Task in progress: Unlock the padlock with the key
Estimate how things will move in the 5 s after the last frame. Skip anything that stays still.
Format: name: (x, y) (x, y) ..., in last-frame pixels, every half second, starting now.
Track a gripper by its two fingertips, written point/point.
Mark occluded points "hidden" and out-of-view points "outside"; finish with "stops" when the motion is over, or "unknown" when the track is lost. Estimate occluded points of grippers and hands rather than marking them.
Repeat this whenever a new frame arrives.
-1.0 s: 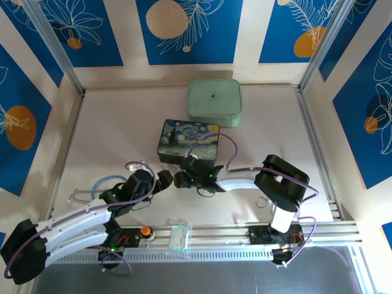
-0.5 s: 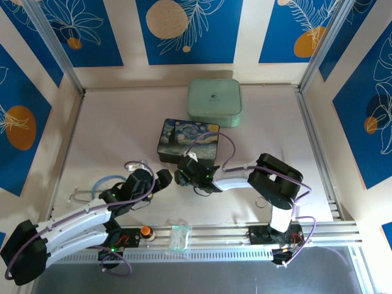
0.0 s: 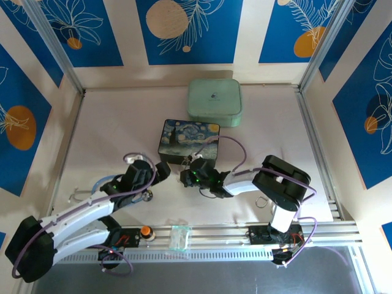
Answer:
Starry Night tin box: (189, 143) (193, 141) (195, 141) (195, 142) (194, 143) (194, 143) (195, 142) (195, 141) stops
brass padlock: (184, 168) (187, 168) (190, 168) (192, 168) (194, 169) (194, 169) (193, 168) hidden hidden (202, 165) (203, 164)
small silver key: (179, 181) (184, 181) (187, 180) (188, 181) (190, 181) (189, 181) (186, 177) hidden hidden hidden hidden
robot's left gripper: (149, 176)/(166, 167) (152, 146)/(171, 141) (164, 147)/(175, 144) (158, 150)/(174, 148) (182, 142)/(192, 160) (183, 150)/(186, 163) (183, 151)/(186, 161) (186, 150)/(188, 160) stops
robot's right gripper: (184, 174)/(185, 174) (188, 173)/(189, 173) (195, 173)/(196, 174) (195, 173)/(196, 174) (195, 173)/(196, 174) (195, 173)/(196, 174) (193, 171)/(194, 171) (193, 162)/(194, 163) (200, 160)/(200, 160) (203, 159)/(203, 159) (204, 159)/(204, 160)

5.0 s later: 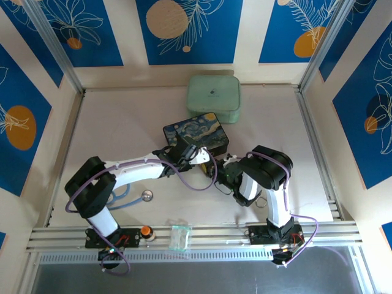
Starry Night tin box: (196, 139) (196, 138) (196, 138) (196, 138) (194, 139) (189, 139) (189, 139) (189, 139) (187, 136) stops
brass padlock: (203, 164) (206, 163) (209, 162) (216, 157) (215, 159) (215, 162) (221, 163) (227, 166) (241, 168) (244, 170) (244, 170)
small silver key: hidden hidden hidden hidden hidden (211, 167) (218, 171) (225, 176) (240, 177) (244, 179) (244, 179)
robot's left gripper: (187, 151)/(189, 160) (189, 152)/(190, 160) (189, 153)/(190, 159) (189, 153)/(190, 159) (186, 150)/(189, 164) (175, 146)/(185, 165) (165, 145)/(185, 157) (158, 161)/(180, 165) (152, 158)/(174, 157) (144, 151)/(166, 149) (108, 144)/(131, 142)
robot's right gripper: (204, 159)/(204, 160) (205, 158)/(205, 158) (207, 159)/(207, 160) (216, 156)/(216, 157) (213, 159)/(213, 160) (217, 161)/(218, 162) (221, 166)/(222, 167) (229, 171)/(230, 171) (241, 171)/(246, 172) (239, 165)/(256, 168) (249, 134)/(270, 136)

